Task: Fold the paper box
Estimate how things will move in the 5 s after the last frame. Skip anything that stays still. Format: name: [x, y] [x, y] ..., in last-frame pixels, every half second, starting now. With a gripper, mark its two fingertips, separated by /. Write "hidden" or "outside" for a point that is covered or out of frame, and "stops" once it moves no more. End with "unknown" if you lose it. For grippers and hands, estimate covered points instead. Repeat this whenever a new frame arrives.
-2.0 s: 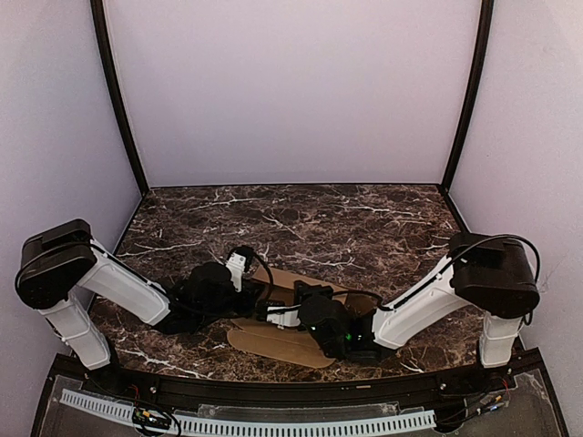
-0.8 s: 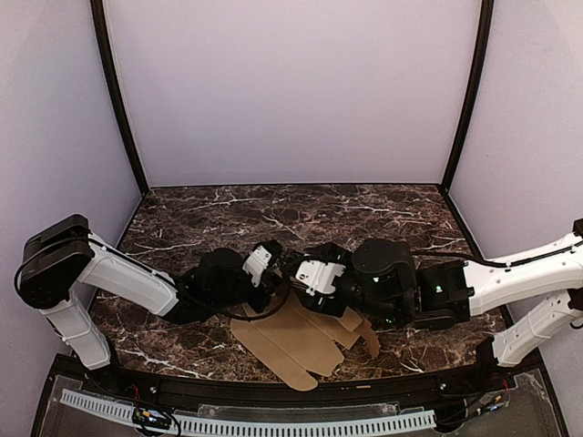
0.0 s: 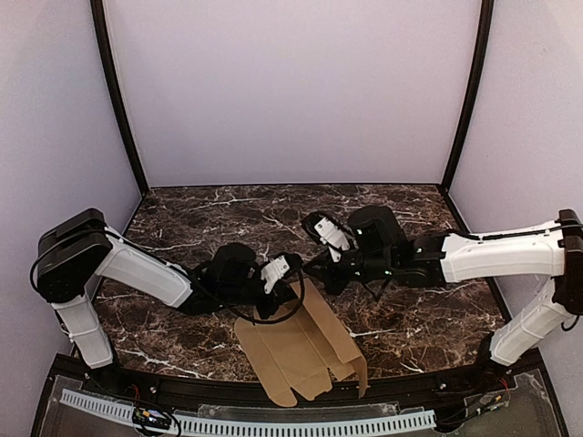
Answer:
robot's right gripper: [305, 268]/[305, 268] [295, 286]/[295, 285] [294, 288]/[294, 288] [297, 279]/[297, 279] [298, 280]/[298, 280] [298, 281]/[299, 281] [297, 282]/[297, 282] [297, 281]/[298, 281] [298, 284]/[307, 280] [331, 281]/[331, 281] [320, 297]/[320, 297]

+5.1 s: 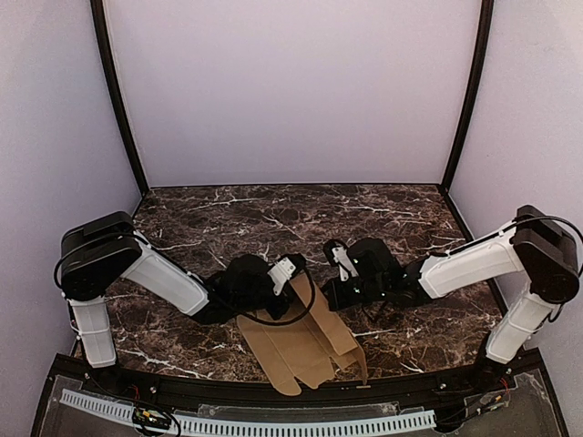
brown cardboard box: [300, 333] [302, 335] [301, 316] [293, 304] [284, 300] [280, 302] [279, 303] [279, 303] [281, 300] [283, 302] [285, 293]
robot's left gripper: [300, 290]/[300, 291] [297, 290]/[297, 290] [282, 277]/[282, 277] [257, 272]/[258, 272] [244, 276]/[245, 276] [242, 279]/[243, 279] [243, 279]/[244, 279] [244, 280]/[245, 280] [245, 279]/[245, 279] [247, 279]/[248, 279] [246, 275]/[247, 275]
robot's right gripper: [317, 295]/[317, 295] [323, 287]/[323, 287] [336, 267]/[351, 263] [344, 262]/[364, 258] [336, 260]/[336, 260] [322, 269]/[322, 269] [315, 276]/[315, 276] [310, 277]/[310, 277] [300, 271]/[300, 271] [308, 283]/[308, 283] [338, 291]/[338, 291]

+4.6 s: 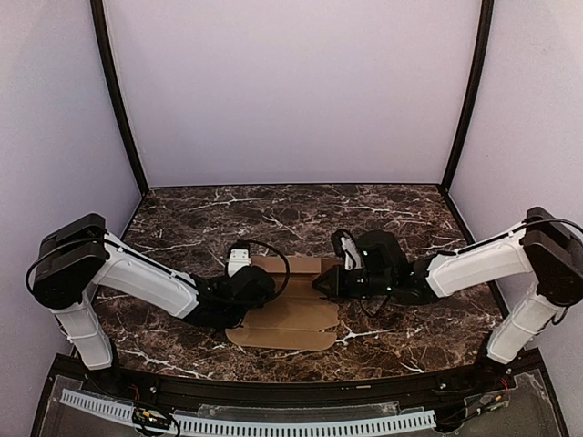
brown cardboard box: [284, 302] [285, 289] [285, 276] [286, 272] [287, 264] [288, 261] [289, 265] [292, 259] [296, 254] stops
robot's left gripper: [248, 277]/[248, 277] [245, 275]/[246, 275] [240, 262]/[240, 262] [244, 270]/[245, 270] [254, 269]/[254, 268] [256, 267]/[257, 267] [256, 269]/[256, 268] [260, 267]/[261, 267] [269, 267]/[269, 266] stops
robot's right gripper: [313, 285]/[314, 285] [346, 292]/[346, 292] [365, 292]/[365, 292] [349, 264]/[349, 264] [331, 247]/[331, 247] [328, 244]/[328, 244] [340, 239]/[340, 239] [340, 223]/[340, 223] [348, 216]/[348, 216] [355, 231]/[355, 231] [344, 248]/[344, 248]

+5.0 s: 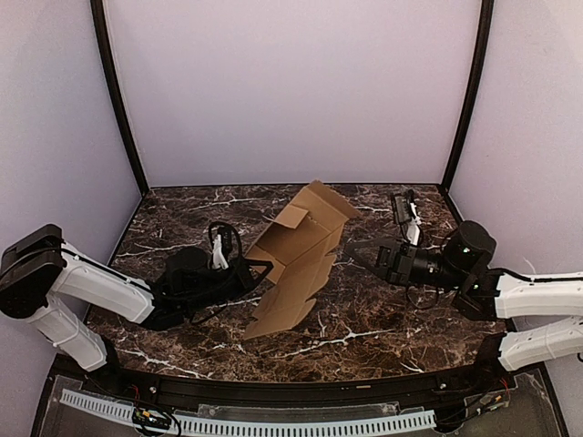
brown cardboard box: [298, 257] [296, 255] [296, 253] [302, 261] [302, 277] [302, 272] [300, 278] [295, 289] [293, 293] [286, 306] [284, 314]
robot's left gripper: [271, 265]/[271, 265] [272, 265]/[272, 265] [275, 264]/[275, 264] [273, 269]/[273, 268] [267, 272]/[267, 272] [267, 272]/[268, 271] [268, 269]/[268, 268] [259, 272]/[260, 272] [258, 270]/[258, 270] [259, 272]/[259, 273] [269, 284]/[270, 284]
robot's right gripper: [346, 248]/[346, 248] [335, 235]/[335, 235] [325, 232]/[325, 232] [322, 242]/[322, 242] [327, 256]/[327, 256] [337, 253]/[337, 253] [368, 234]/[368, 234] [341, 227]/[342, 227] [363, 222]/[368, 219] [375, 261]/[381, 247] [376, 291]/[373, 272]

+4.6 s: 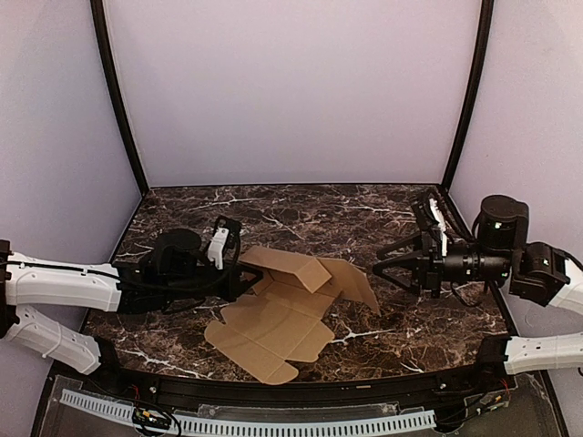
brown cardboard box: [284, 310] [285, 315] [285, 321] [285, 322] [285, 316] [282, 311] [279, 306] [276, 302] [275, 298] [273, 294] [285, 301]
robot's left gripper: [260, 274]/[261, 274] [272, 286]/[272, 286] [276, 291]/[277, 291] [276, 291]/[276, 291] [272, 287]/[273, 287] [264, 286]/[265, 286] [256, 284]/[256, 284] [246, 284]/[247, 283] [239, 283]/[240, 283] [240, 283]/[241, 283] [241, 285]/[249, 284]
robot's right gripper: [374, 269]/[378, 255] [376, 296]/[372, 277] [357, 306]/[353, 294] [343, 302]/[343, 291] [331, 294]/[334, 283] [324, 296]/[332, 281] [310, 298]/[325, 278] [301, 287]/[317, 272] [300, 279]/[313, 269] [310, 264]/[312, 263] [314, 260]/[315, 260]

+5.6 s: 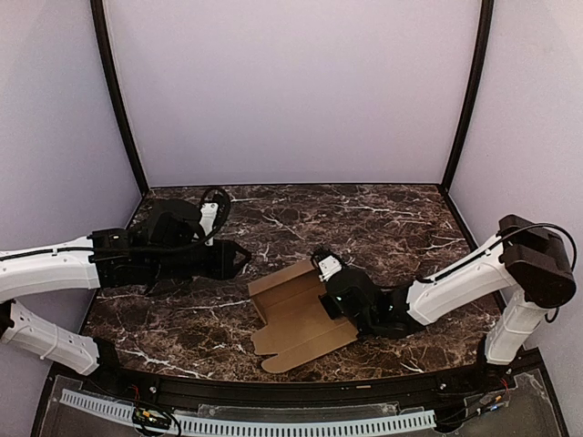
brown cardboard box: [302, 315] [301, 328] [293, 335] [293, 337] [291, 338] [292, 338] stops
robot's left gripper: [236, 254]/[250, 256] [269, 258]/[278, 262] [290, 264]/[292, 265] [299, 283]/[299, 283] [301, 287]/[301, 287] [301, 287]/[302, 287] [302, 286]/[302, 286] [302, 287]/[303, 287] [306, 285]/[306, 285] stops
robot's right gripper: [328, 277]/[329, 277] [315, 290]/[316, 289] [303, 289]/[304, 288] [304, 294]/[305, 293] [301, 297]/[305, 293] [297, 292]/[304, 286] [299, 287]/[300, 287] [297, 289]/[303, 285] [302, 296]/[311, 289] [305, 295]/[315, 288] [304, 286]/[308, 283]

